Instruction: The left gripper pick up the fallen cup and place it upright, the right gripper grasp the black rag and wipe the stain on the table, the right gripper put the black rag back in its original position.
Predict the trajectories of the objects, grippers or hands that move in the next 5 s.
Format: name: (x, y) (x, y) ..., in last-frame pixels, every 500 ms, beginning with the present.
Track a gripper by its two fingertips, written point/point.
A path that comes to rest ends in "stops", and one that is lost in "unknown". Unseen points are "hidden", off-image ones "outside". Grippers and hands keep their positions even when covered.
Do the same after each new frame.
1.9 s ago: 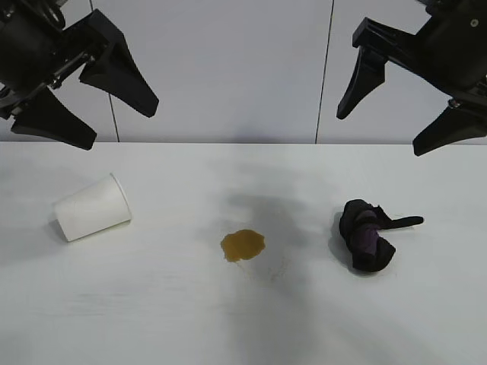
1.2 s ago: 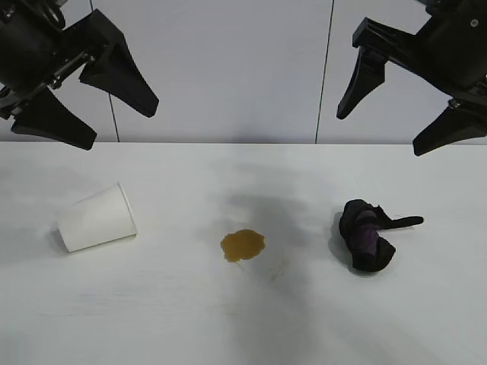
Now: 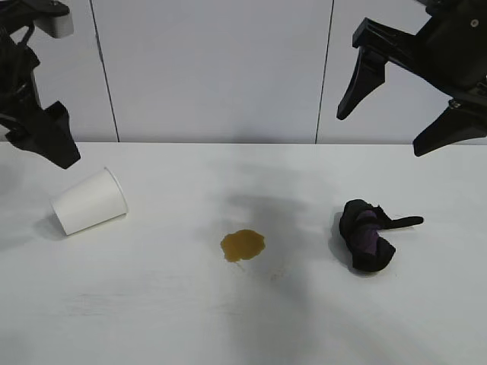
white paper cup: (91, 202) (94, 211) (96, 217) (102, 215) (122, 201) (151, 186) (164, 201) (172, 213) (175, 223) (177, 228) (177, 228)
left gripper: (72, 163)/(53, 154) (108, 216)/(86, 198) (118, 236)/(98, 213) (129, 242)/(111, 213) (149, 224)/(132, 193) (177, 203)/(160, 170) (188, 215)/(172, 184) (193, 228)/(178, 194) (194, 238)/(181, 193) (192, 180)/(184, 156) (154, 138)/(108, 151)
right gripper: (339, 118)/(416, 154) (340, 120)/(417, 156) (340, 122)/(417, 157) (340, 122)/(418, 157) (340, 124)/(418, 159) (341, 126)/(419, 162) (341, 130)/(421, 166) (342, 133)/(422, 168) (341, 133)/(421, 169) (341, 133)/(420, 169) (340, 131)/(418, 165)

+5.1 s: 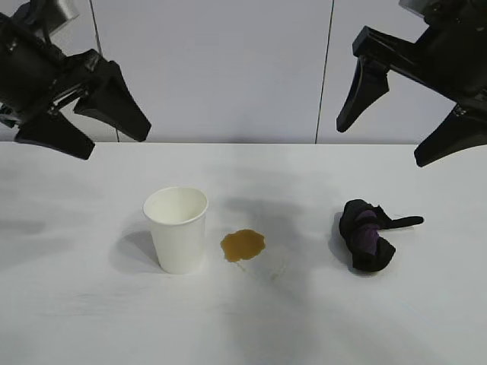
black rag: (369, 234) (369, 234) (369, 234) (322, 235) (275, 235) (244, 240) (257, 236) (277, 225) (275, 228) (310, 218) (353, 216)
left gripper: (145, 137)/(89, 155) (135, 135)/(73, 159) (135, 135)/(72, 159) (132, 138)/(70, 161) (130, 141)/(68, 162) stops
right gripper: (339, 130)/(418, 164) (352, 190)/(427, 206) (348, 234)/(394, 243) (306, 240)/(340, 246) (264, 245)/(285, 249) (236, 251)/(251, 253) (249, 246)/(263, 249) (269, 236)/(284, 238) (268, 239)/(283, 241) (304, 228)/(318, 230) (346, 215)/(366, 219)

